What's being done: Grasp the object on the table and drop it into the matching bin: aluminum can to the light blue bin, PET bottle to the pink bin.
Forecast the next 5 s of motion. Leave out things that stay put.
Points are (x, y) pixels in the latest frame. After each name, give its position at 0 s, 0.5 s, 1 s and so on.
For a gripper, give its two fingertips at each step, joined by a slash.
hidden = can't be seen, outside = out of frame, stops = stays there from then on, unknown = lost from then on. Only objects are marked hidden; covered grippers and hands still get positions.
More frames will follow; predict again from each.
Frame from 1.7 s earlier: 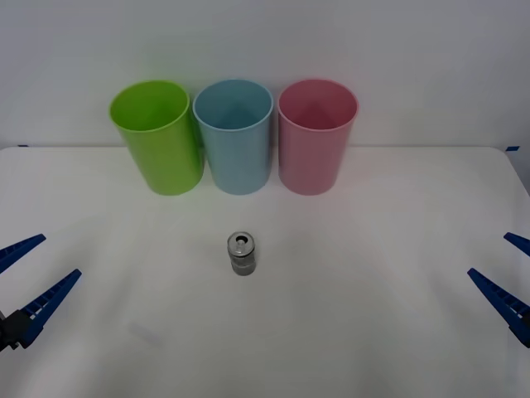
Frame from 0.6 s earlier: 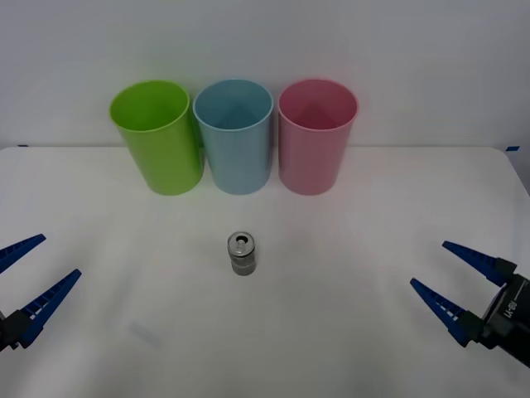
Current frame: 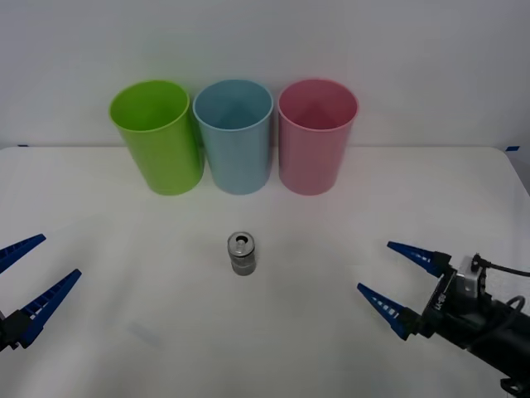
aluminum can: (242, 253) (242, 253) (242, 253) (242, 253) (242, 253) (242, 253) (241, 254) (241, 254) (255, 250) (278, 233) (285, 197)
robot's right gripper: (362, 282)/(389, 245) (311, 285)/(337, 246) (276, 280)/(302, 242) (249, 270)/(276, 234) (225, 269)/(254, 233) (213, 265)/(243, 230) (220, 258)/(238, 237) (229, 248)/(231, 246) (239, 243)/(241, 240) (263, 228)/(265, 226) (274, 192)/(276, 190)

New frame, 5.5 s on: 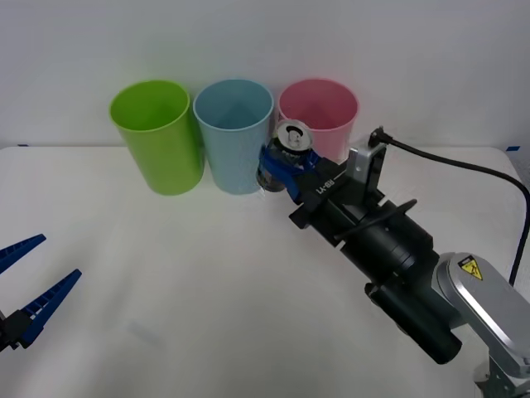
aluminum can: (284, 156) (263, 108) (242, 87) (222, 68) (225, 62) (226, 61) hidden hidden hidden hidden hidden
robot's right gripper: (269, 142)/(272, 141) (248, 94)/(252, 92) (221, 63)/(224, 62) (210, 56)/(213, 55) (214, 50)/(218, 49) (213, 50)/(220, 48) (192, 57)/(239, 43) (198, 72)/(247, 53) (226, 114)/(273, 86) (259, 156)/(299, 120) (308, 191)/(342, 152)

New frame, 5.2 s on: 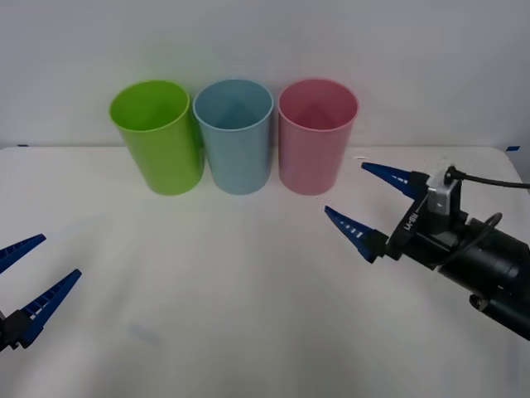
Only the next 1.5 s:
robot's right gripper: (329, 205)/(362, 166) (372, 244)/(405, 205) (415, 271)/(450, 234) (442, 293)/(475, 254)

